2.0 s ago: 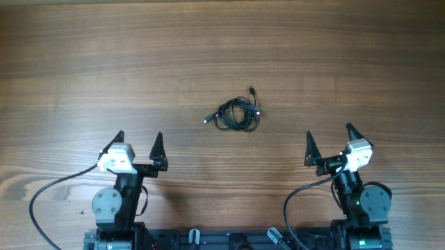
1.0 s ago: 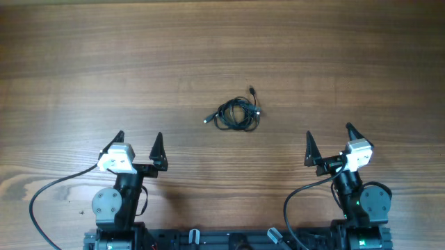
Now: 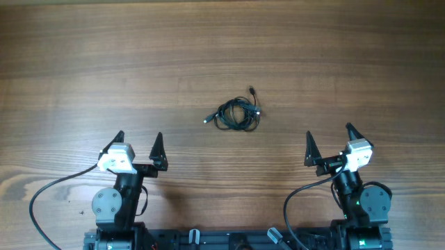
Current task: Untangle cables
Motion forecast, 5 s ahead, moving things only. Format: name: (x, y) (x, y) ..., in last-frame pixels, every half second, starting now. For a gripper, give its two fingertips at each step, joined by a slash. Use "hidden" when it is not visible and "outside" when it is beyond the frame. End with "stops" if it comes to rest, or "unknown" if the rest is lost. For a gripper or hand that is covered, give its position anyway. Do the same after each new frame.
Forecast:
thin black cable: (241, 113) (241, 113) (241, 113) (241, 113) (241, 113) (241, 113) (241, 113) (245, 112) (249, 118) (249, 118) (254, 120)
black USB cable: (236, 115) (236, 115) (236, 115) (236, 115) (236, 115) (236, 115) (236, 115) (241, 115) (244, 119) (246, 117) (251, 117)
black USB cable: (238, 115) (238, 115) (238, 115) (238, 115) (238, 115) (238, 115) (238, 115) (243, 115) (246, 119) (247, 118) (252, 119)
robot's left gripper: (123, 132)/(159, 133) (125, 132)/(159, 133) (123, 124)/(157, 120) (137, 137)/(168, 129) (135, 126)/(167, 117) (160, 102)/(189, 97) (204, 106)/(223, 105) (227, 122)/(237, 120) (230, 119)/(230, 119) (235, 108)/(235, 108) (250, 111)/(250, 111)
robot's right gripper: (309, 132)/(347, 124) (308, 133)/(344, 127) (306, 128)/(341, 124) (305, 124)/(339, 123) (306, 112)/(340, 114) (306, 113)/(340, 116) (306, 114)/(339, 116) (306, 114)/(339, 116) (306, 110)/(340, 112) (282, 106)/(302, 107) (265, 116)/(281, 115)

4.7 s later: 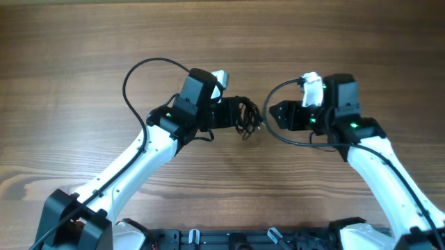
thin black cable: (249, 117) (257, 121) (261, 124) (257, 124) (252, 125) (248, 125) (255, 126) (260, 127) (262, 128) (262, 126) (246, 126)
black USB cable: (246, 116) (254, 118) (257, 119) (242, 119) (227, 119) (211, 119) (226, 115) (239, 112) (242, 116) (234, 116) (215, 115)
black USB cable: (248, 117) (256, 121) (259, 122) (244, 121) (229, 120) (214, 119) (228, 118) (241, 116) (246, 120) (241, 119) (221, 118)
robot's left gripper: (241, 112)/(241, 112) (255, 113)/(255, 113) (259, 113)/(259, 113) (243, 110)/(243, 110) (208, 115)/(208, 115) (204, 114)/(204, 114) (209, 113)/(209, 113) (237, 107)/(237, 107) (242, 109)/(242, 109) (217, 117)/(217, 117) (189, 103)/(189, 103)
robot's right gripper: (271, 111)/(288, 110) (264, 115)/(280, 114) (262, 111)/(268, 110) (276, 115)/(276, 115) (295, 122)/(295, 122) (311, 130)/(321, 133) (270, 106)/(289, 108) (251, 110)/(266, 109) (259, 111)/(260, 111) (300, 127)/(300, 127) (282, 115)/(306, 123)

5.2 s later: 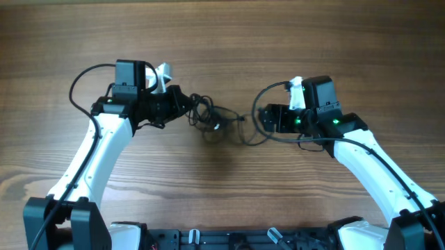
thin black cable: (236, 126) (249, 134) (257, 140) (269, 140) (272, 144) (265, 122) (262, 124) (257, 124) (252, 124) (247, 124) (246, 124)
black USB cable: (207, 115) (227, 123) (241, 130) (254, 130) (250, 131) (238, 116) (231, 116) (226, 121) (221, 124) stops
black USB cable: (211, 118) (230, 128) (243, 135) (257, 136) (259, 137) (253, 120) (248, 121) (243, 121) (237, 118) (232, 117) (232, 119)
robot's left gripper: (196, 104)/(196, 104) (229, 115)/(229, 115) (243, 122)/(243, 122) (255, 122)/(255, 122) (231, 128)/(231, 128) (206, 121)/(206, 121) (195, 117)/(195, 117) (165, 108)/(168, 105) (191, 116)/(209, 108) (209, 115)/(229, 110) (218, 117)/(227, 115)
robot's right gripper: (257, 116)/(281, 116) (246, 110)/(262, 111) (244, 116)/(256, 127) (249, 118)/(251, 120) (265, 129)/(265, 130) (273, 126)/(274, 126) (276, 133)/(277, 134) (270, 113)/(270, 113) (248, 111)/(249, 111) (242, 113)/(242, 113) (241, 109)/(241, 109)

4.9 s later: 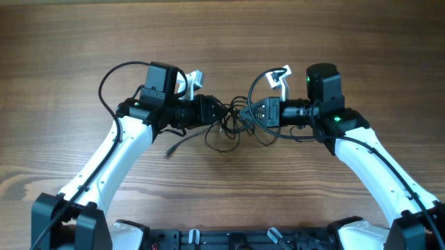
thin black cable: (246, 124) (247, 124) (237, 123) (232, 124) (234, 129) (234, 128) (232, 126) stops
black USB cable: (218, 125) (221, 122) (218, 126) (218, 130) (222, 134) (222, 132) (220, 128) (223, 132) stops
black USB cable: (232, 120) (234, 116) (223, 114) (219, 115) (225, 120) (228, 116) (227, 110) (227, 122) stops
robot's left gripper: (216, 116)/(226, 113) (227, 119)/(228, 119) (211, 119)/(211, 119) (198, 111)/(198, 111) (219, 109)/(219, 109) (231, 102)/(231, 102) (231, 95)/(231, 96) (202, 109)/(214, 110) (198, 109)/(211, 109) (217, 117)/(236, 122) (213, 112)/(231, 118)
robot's right gripper: (242, 112)/(242, 112) (241, 107)/(241, 107) (276, 134)/(279, 135) (275, 113)/(289, 117) (250, 101)/(261, 100) (244, 113)/(255, 110) (250, 116)/(250, 116) (260, 117)/(260, 117) (256, 118)/(261, 118) (261, 122)/(269, 123) (263, 121)/(271, 123)

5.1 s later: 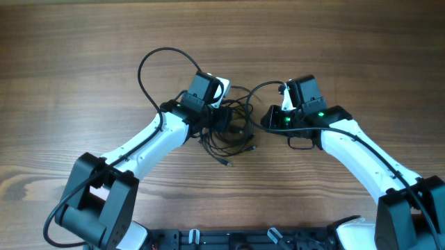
thin black cable: (230, 128) (230, 128) (235, 111) (239, 94) (237, 99) (243, 103) (282, 103) (291, 96) (316, 90) (381, 97) (418, 113)
black USB cable: (223, 132) (223, 132) (223, 118) (222, 104) (220, 105) (209, 105) (164, 105) (158, 104) (184, 108) (202, 113) (208, 115)
black USB cable: (227, 122) (227, 122) (226, 106) (225, 90) (224, 93) (212, 94) (157, 93) (150, 92) (185, 100) (209, 110) (216, 114)
robot's left gripper: (214, 111)/(231, 117) (214, 117)/(228, 122) (223, 113)/(223, 113) (226, 93)/(226, 93) (224, 87)/(224, 87) (195, 90)/(195, 90) (123, 91)/(123, 91) (137, 89)/(137, 89) (177, 99)/(177, 99) (211, 111)/(211, 111) (215, 112)/(215, 112)
robot's right gripper: (263, 121)/(271, 123) (263, 121)/(271, 123) (262, 120)/(272, 122) (241, 108)/(249, 108) (244, 103)/(252, 103) (273, 119)/(273, 119) (333, 117)/(333, 117) (320, 99)/(321, 99) (342, 90)/(343, 91) outside outside

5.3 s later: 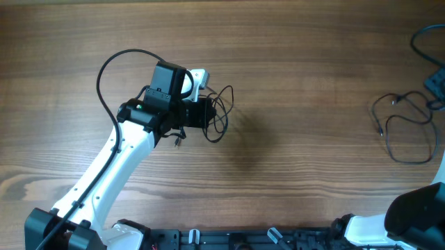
black USB cable: (208, 115) (214, 112) (232, 112) (230, 112) (230, 112) (230, 112) (231, 113) (232, 114) (233, 115) (229, 113) (229, 114)
black USB cable: (216, 114) (223, 112) (240, 119) (238, 119) (239, 119) (240, 118) (241, 118) (242, 119) stops
robot's left gripper: (215, 112)/(215, 112) (228, 104)/(228, 104) (196, 109)/(218, 111) (188, 112)/(208, 113) (187, 114)/(207, 114) (191, 115)/(210, 115) (213, 120)/(231, 121) (222, 118)/(238, 120) (220, 115)/(234, 117) (223, 119)/(238, 123) (224, 126)/(224, 126)
robot's right gripper: (442, 86)/outside (368, 68)/(385, 77) (320, 72)/(339, 76) (270, 107)/(289, 107) (248, 121)/(258, 121) (260, 120)/(260, 120) (268, 117)/(269, 117) (269, 121)/(269, 121) stops

